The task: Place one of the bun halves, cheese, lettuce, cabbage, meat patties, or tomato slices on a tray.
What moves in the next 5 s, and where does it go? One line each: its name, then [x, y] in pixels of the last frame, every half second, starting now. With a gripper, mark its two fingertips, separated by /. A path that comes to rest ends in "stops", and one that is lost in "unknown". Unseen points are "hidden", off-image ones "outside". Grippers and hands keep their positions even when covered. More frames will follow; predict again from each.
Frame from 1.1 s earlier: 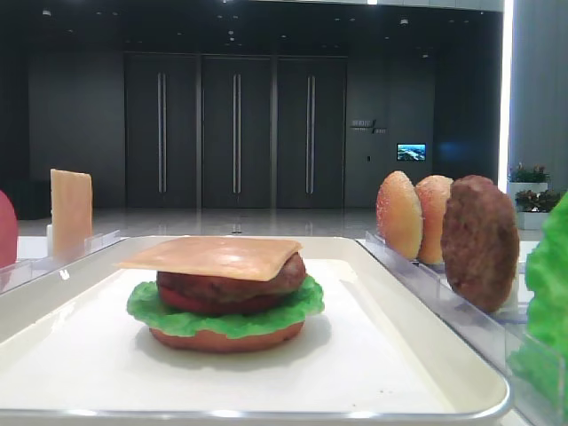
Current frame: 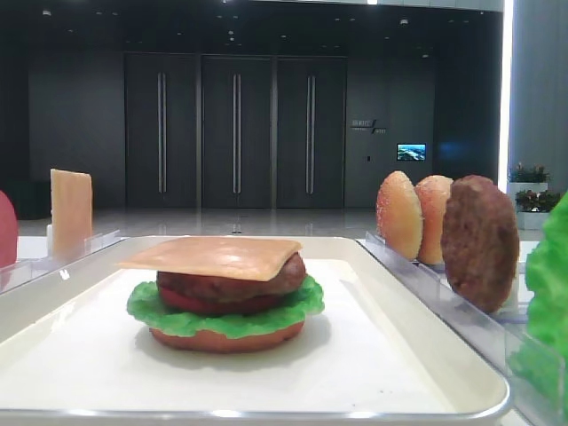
sesame top bun half: [399, 216] [399, 216] [399, 216] [399, 216] [399, 216] [399, 216] [398, 196] [396, 165] [383, 139] [354, 121] [306, 134]
robot's right gripper: outside outside outside [400, 119]/[432, 119] [361, 149]/[401, 149] [358, 192]/[398, 191] [381, 204]/[398, 201] [379, 174]/[394, 173] [367, 123]/[381, 123] [305, 66]/[324, 70] [184, 68]/[207, 82]

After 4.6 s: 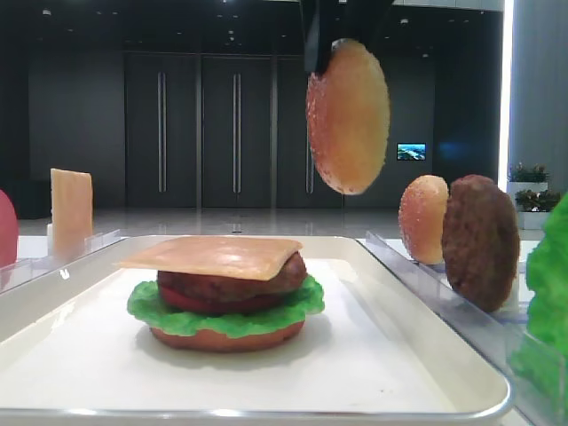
sesame top bun half: [348, 117] [295, 138] [243, 158] [200, 180] [198, 203] [202, 221] [209, 227] stops
robot's right gripper: [311, 80]/[332, 83] [167, 55]/[189, 73] [226, 93]/[238, 113] [209, 129]/[221, 146] [205, 155]/[217, 172] [217, 148]/[259, 189] [406, 134]/[452, 137] outside outside stops

